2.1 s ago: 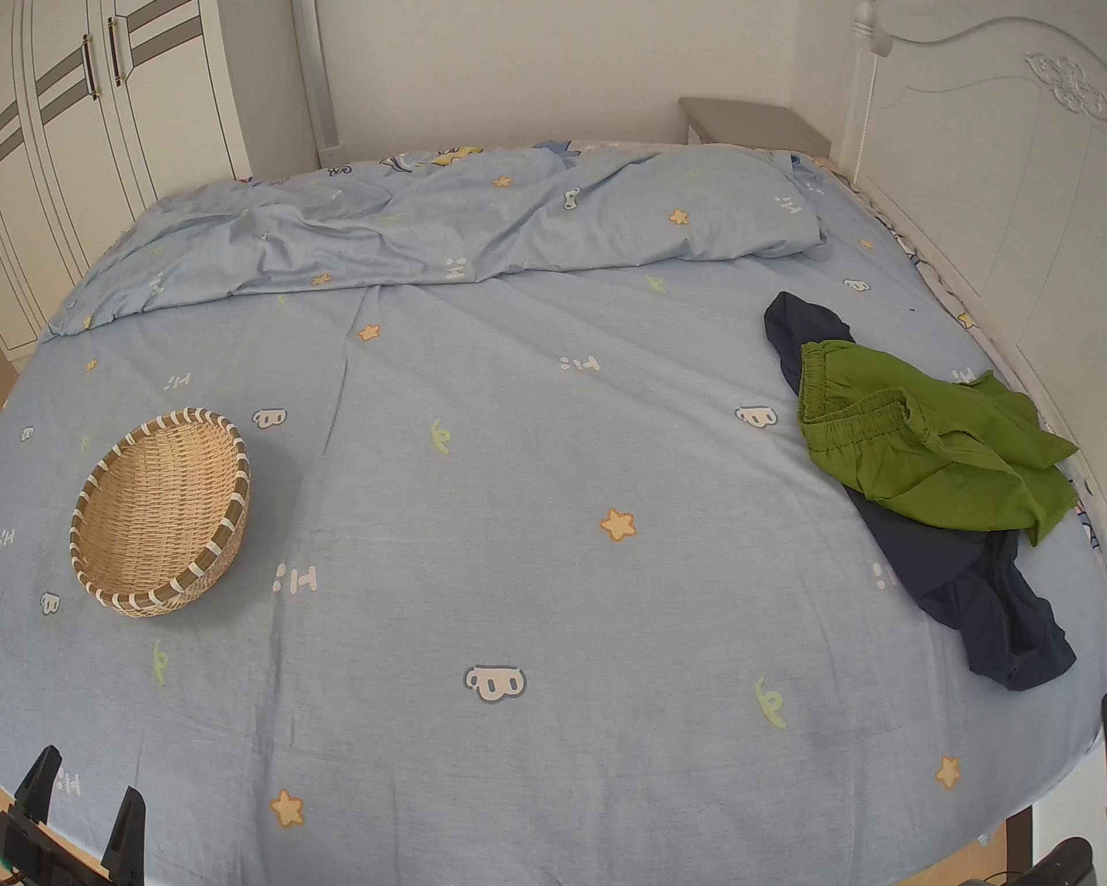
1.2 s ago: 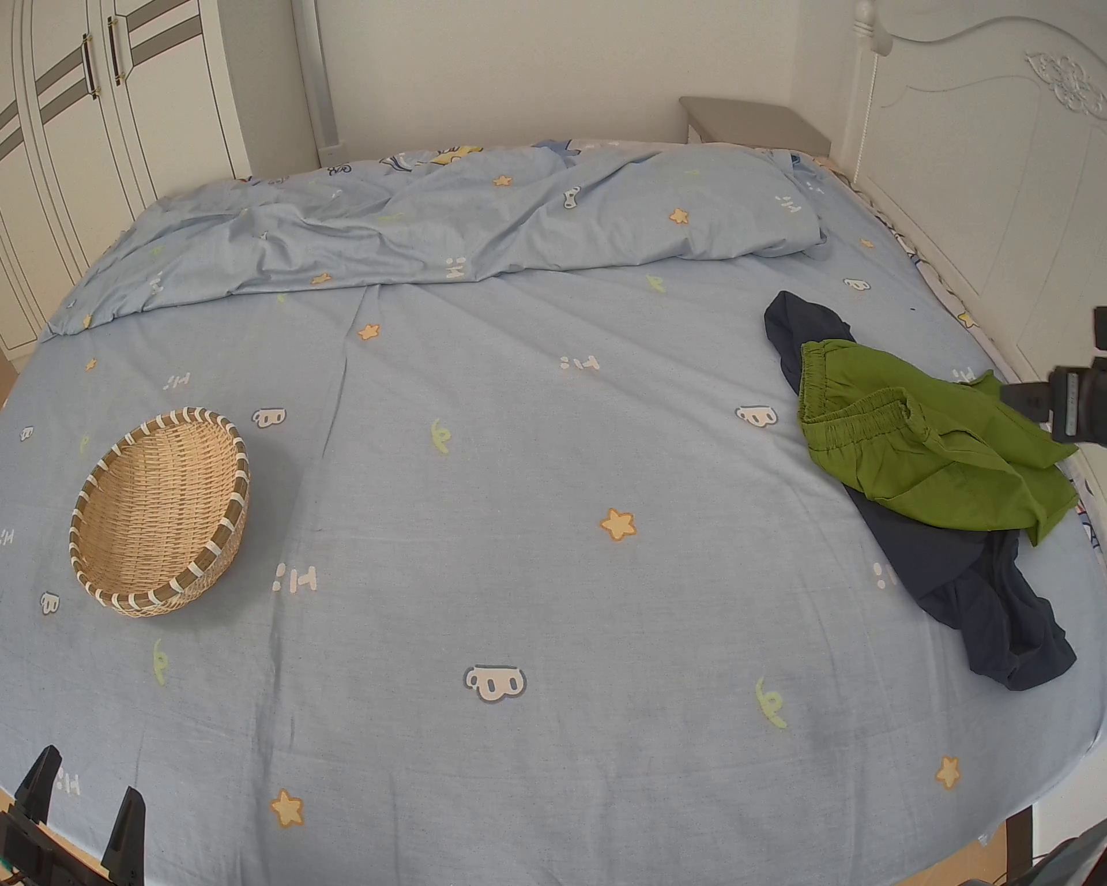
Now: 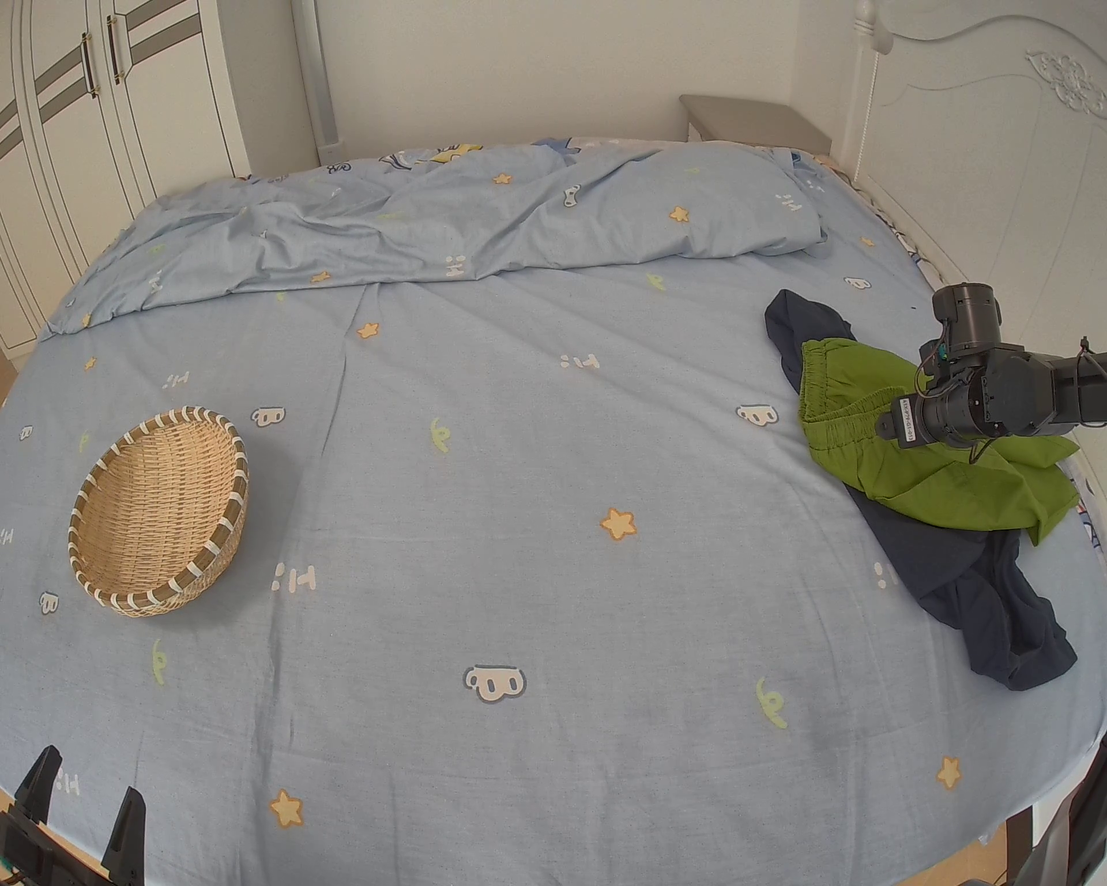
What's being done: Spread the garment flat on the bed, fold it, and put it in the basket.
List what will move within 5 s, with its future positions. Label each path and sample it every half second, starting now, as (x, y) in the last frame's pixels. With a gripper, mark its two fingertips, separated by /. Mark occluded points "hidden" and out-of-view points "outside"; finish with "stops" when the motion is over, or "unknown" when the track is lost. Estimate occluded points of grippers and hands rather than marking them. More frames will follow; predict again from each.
green drawstring shorts: (927, 443) (928, 441) (929, 439) (856, 479) (734, 549) (665, 628) (654, 644) stops
robot's left gripper: (51, 743)/(129, 786) (51, 743)/(129, 787) (51, 743)/(129, 787) (52, 743)/(129, 787) (51, 743)/(129, 787) (52, 743)/(129, 787) (52, 743)/(129, 787) (43, 733)/(123, 782) (47, 658)/(66, 708) (319, 750)/(386, 774) (378, 858)/(453, 880)
robot's right gripper: (875, 430)/(942, 414) (909, 427)/(917, 425) (883, 429)/(893, 427) (767, 375)/(779, 379) (507, 465)/(527, 468) (358, 600)/(486, 593) (438, 623)/(586, 613) (873, 551)/(913, 581) (921, 566)/(947, 585) (893, 578)/(927, 583) (878, 612)/(917, 609)

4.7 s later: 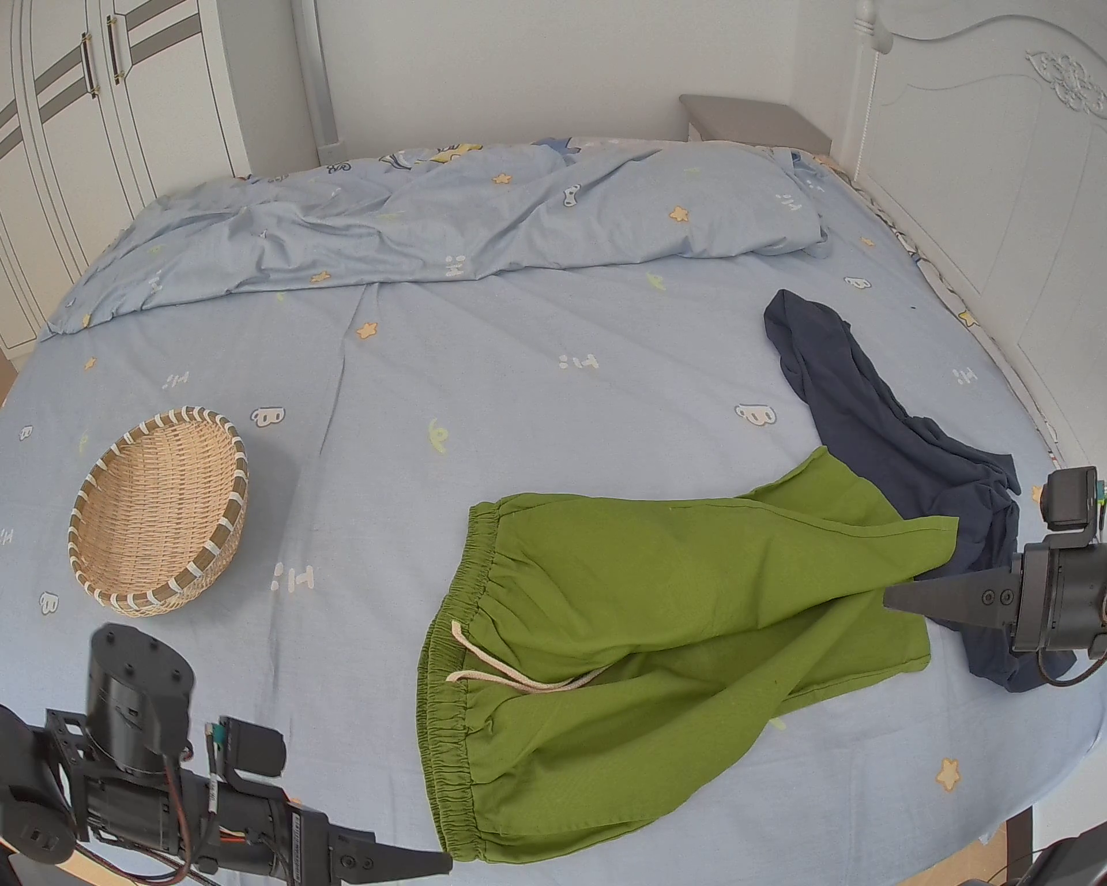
green drawstring shorts: (654, 644) (654, 644) (654, 644) (654, 644) (650, 640) (613, 647) (596, 652) (593, 652) (593, 653) (592, 654) (586, 677)
robot's left gripper: (371, 830)/(443, 853) (400, 840)/(475, 857) (428, 840)/(504, 846) (449, 831)/(514, 831) (450, 821)/(458, 821) (334, 761)/(339, 758) (296, 751)/(300, 747) (297, 750)/(301, 746) (298, 751)/(302, 747) (297, 750)/(301, 746) (278, 753)/(282, 750)
robot's right gripper: (883, 600)/(921, 599) (876, 615)/(916, 611) (871, 618)/(912, 615) (869, 619)/(911, 616) (869, 621)/(911, 618) (860, 697)/(906, 686) (840, 786)/(892, 768) (816, 764)/(863, 758) (799, 747)/(846, 746) (814, 745)/(822, 746) (831, 778)/(835, 778)

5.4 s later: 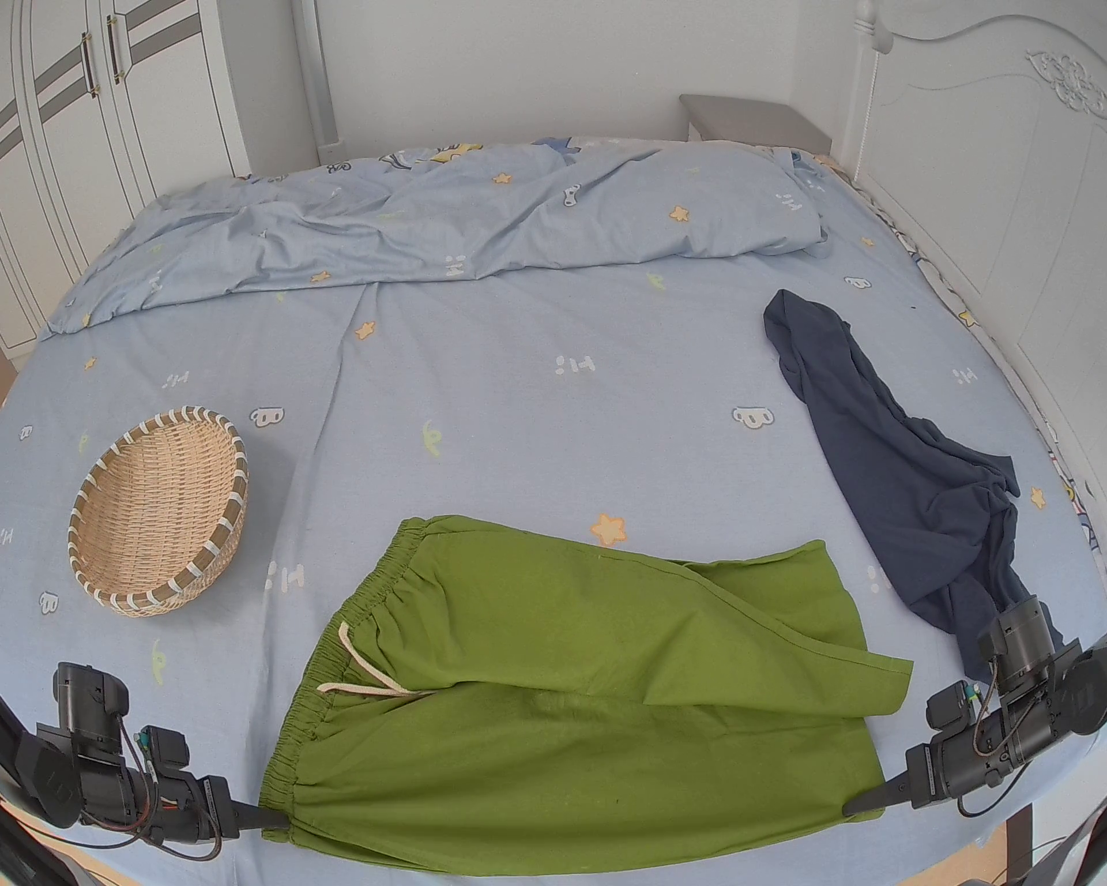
robot's left gripper: (271, 812)/(276, 811) (273, 837)/(278, 837) (279, 847)/(285, 847) (253, 841)/(309, 840) (201, 706)/(253, 696) (258, 531)/(312, 504) (357, 544)/(412, 522) (378, 549)/(433, 526) (401, 546)/(406, 544) (377, 525)/(381, 523) (373, 521)/(377, 518)
robot's right gripper: (846, 808)/(849, 808) (854, 810)/(858, 809) (853, 819)/(857, 818) (831, 818)/(877, 807) (877, 725)/(919, 712) (914, 576)/(953, 564) (902, 564)/(941, 548) (894, 575)/(934, 556) (890, 578)/(931, 560) (891, 626)/(934, 611) (863, 672)/(908, 656)

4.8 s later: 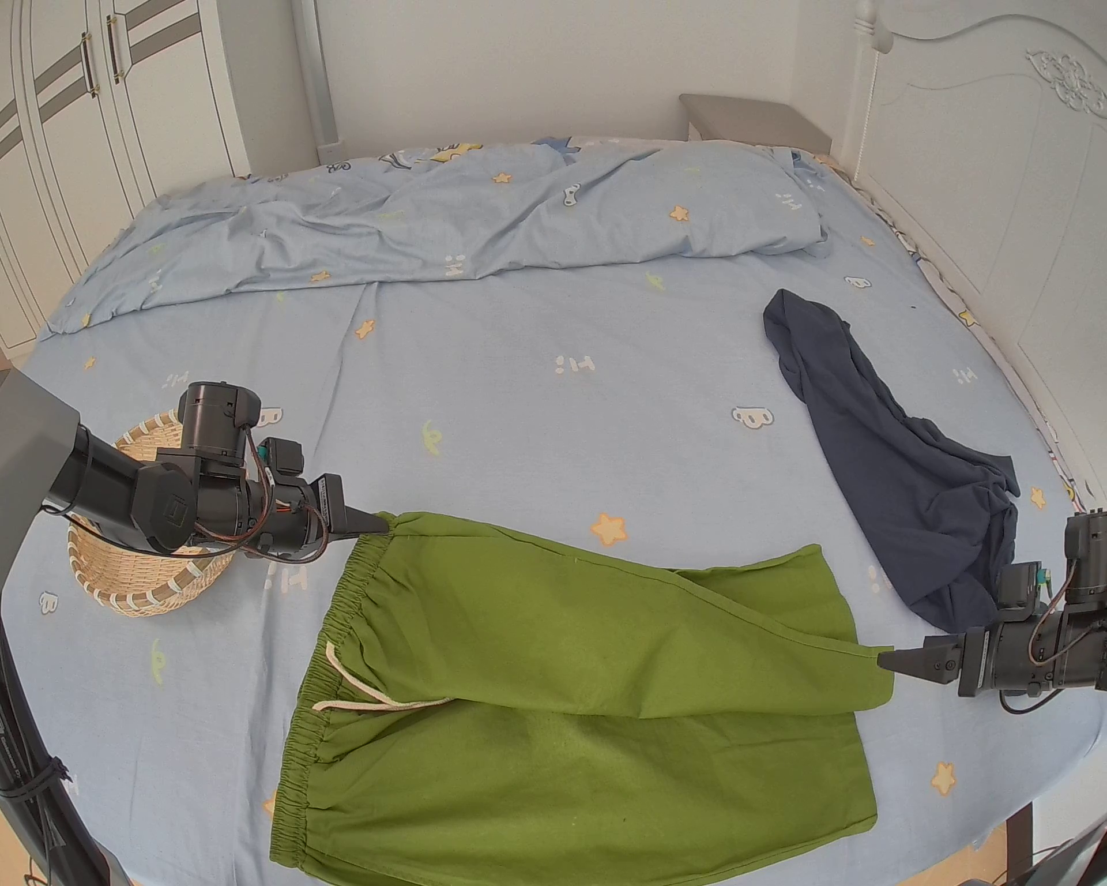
green drawstring shorts: (569, 711) (569, 711) (569, 711) (568, 711) (568, 704) (572, 672) (574, 631) (569, 616) (565, 606) stops
robot's left gripper: (374, 522)/(379, 520) (372, 520)/(377, 518) (372, 521)/(377, 519) (371, 521)/(375, 519) (358, 516)/(363, 514) (326, 493)/(330, 491) (296, 454)/(300, 451) (287, 443)/(291, 440) (284, 419)/(287, 416) (290, 426)/(293, 423) (289, 428)/(293, 426)
robot's right gripper: (876, 660)/(920, 644) (850, 684)/(896, 671) (838, 660)/(884, 647) (855, 656)/(858, 655) (877, 615)/(880, 614) (892, 471)/(895, 471) (849, 390)/(852, 391) (814, 355)/(818, 356) (791, 324)/(795, 325) (763, 335)/(767, 336) (756, 333)/(759, 333)

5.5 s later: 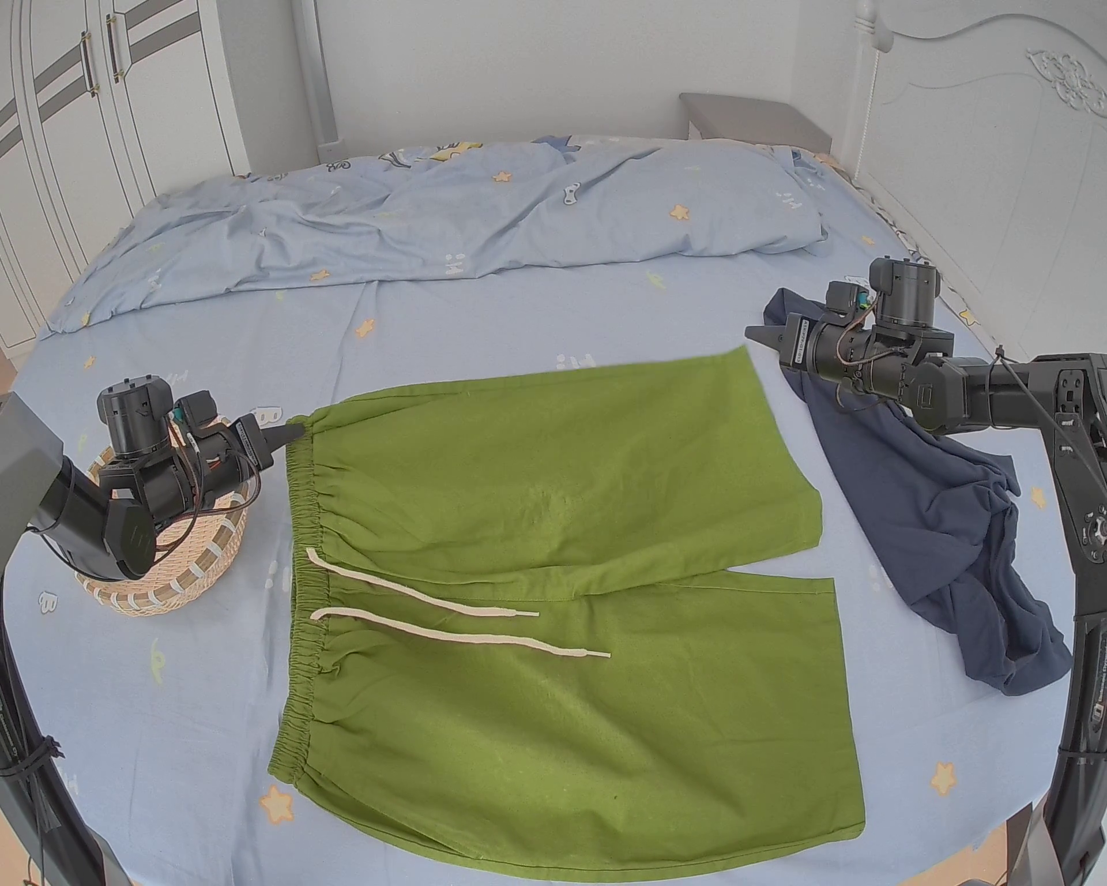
robot's left gripper: (289, 427)/(295, 423) (274, 420)/(317, 393) (268, 465)/(306, 423) (245, 705)/(279, 669) (258, 758)/(301, 733) (274, 760)/(318, 739) (297, 751)/(301, 749) (289, 758)/(293, 756) (283, 753)/(287, 751) stops
robot's right gripper: (743, 335)/(764, 340) (731, 339)/(783, 354) (787, 418)/(841, 442) (841, 591)/(886, 600) (853, 610)/(893, 611) (848, 613)/(888, 613) (843, 630)/(885, 629) (840, 775)/(886, 763) (830, 846)/(868, 831) (816, 855)/(860, 835) (804, 842)/(848, 824)

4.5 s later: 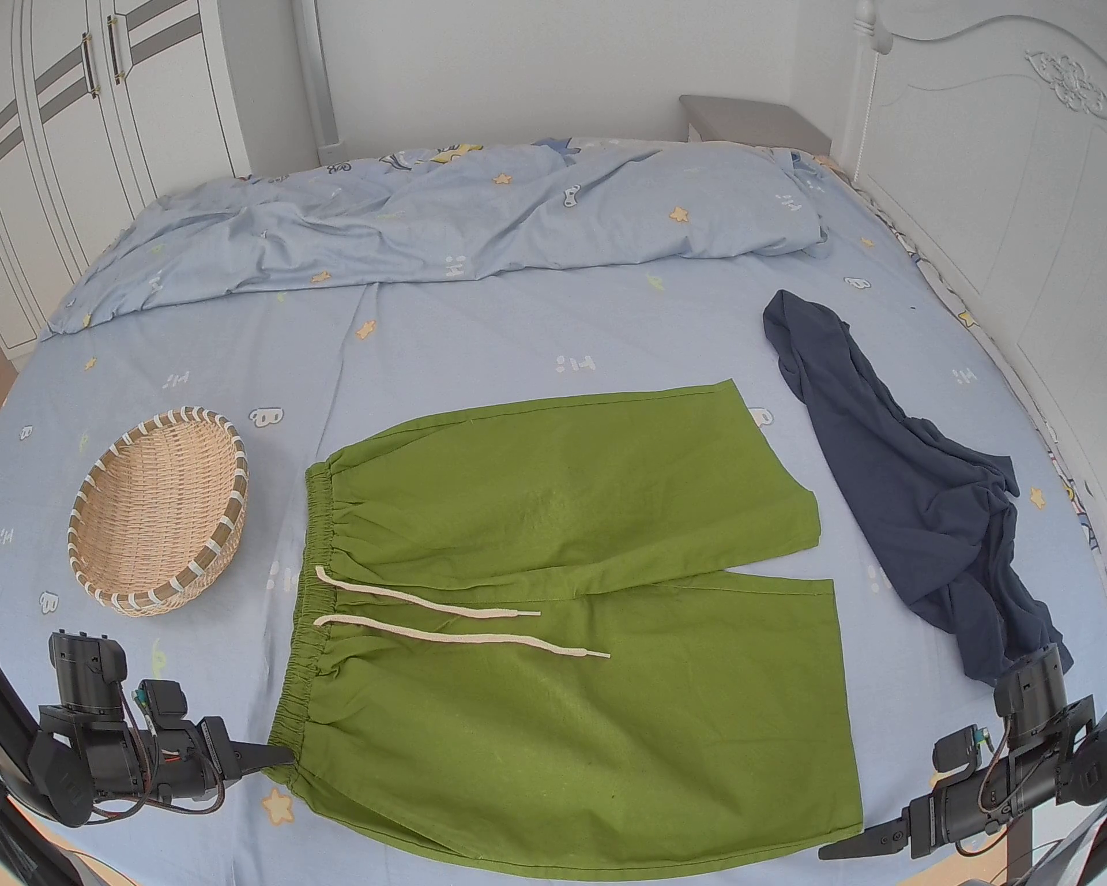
green drawstring shorts: (560, 630) (560, 630) (560, 630) (560, 627) (559, 604) (558, 546) (571, 514) (573, 498) (574, 481) (573, 481) (571, 490)
robot's left gripper: (281, 749)/(284, 746) (281, 748)/(284, 745) (280, 748)/(284, 745) (280, 746)/(284, 743) (276, 717)/(280, 712) (252, 594)/(256, 586) (255, 503)/(259, 495) (272, 473)/(277, 465) (275, 456)/(279, 448) (280, 459)/(285, 451) (285, 469)/(290, 462)
robot's right gripper: (816, 855)/(860, 835) (804, 842)/(848, 824) (807, 833)/(834, 823) (830, 825)/(833, 824) (848, 740)/(851, 740) (872, 524)/(874, 525) (844, 415)/(847, 418) (821, 364)/(824, 366) (799, 335)/(802, 337) (787, 338)/(790, 340) (776, 357)/(779, 359)

